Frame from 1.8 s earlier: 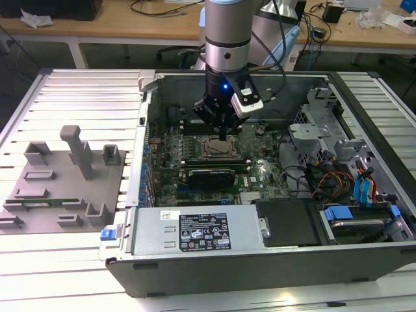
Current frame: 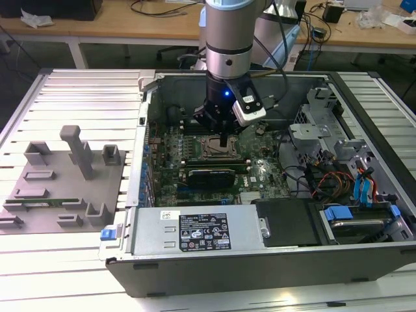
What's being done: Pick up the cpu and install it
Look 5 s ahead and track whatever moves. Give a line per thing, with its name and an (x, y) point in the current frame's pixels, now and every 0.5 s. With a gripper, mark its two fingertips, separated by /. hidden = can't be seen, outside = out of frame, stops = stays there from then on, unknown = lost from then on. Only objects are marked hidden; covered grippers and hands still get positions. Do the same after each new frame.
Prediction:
gripper: (224, 145)/(223, 145) (224, 147)/(223, 147) (224, 148)/(224, 148) (223, 151)/(223, 151) (222, 153)/(221, 153) (222, 153)/(221, 153) (222, 153)/(221, 153) (220, 153)/(220, 153) (220, 153)/(220, 153) (219, 152)/(219, 152) (216, 150)/(216, 150)

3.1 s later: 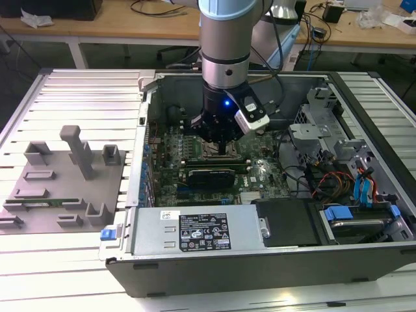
gripper: (222, 153)/(221, 153) (220, 153)/(220, 153) (220, 153)/(220, 153) (218, 151)/(218, 151) (215, 150)/(215, 150) (213, 151)/(212, 151) stops

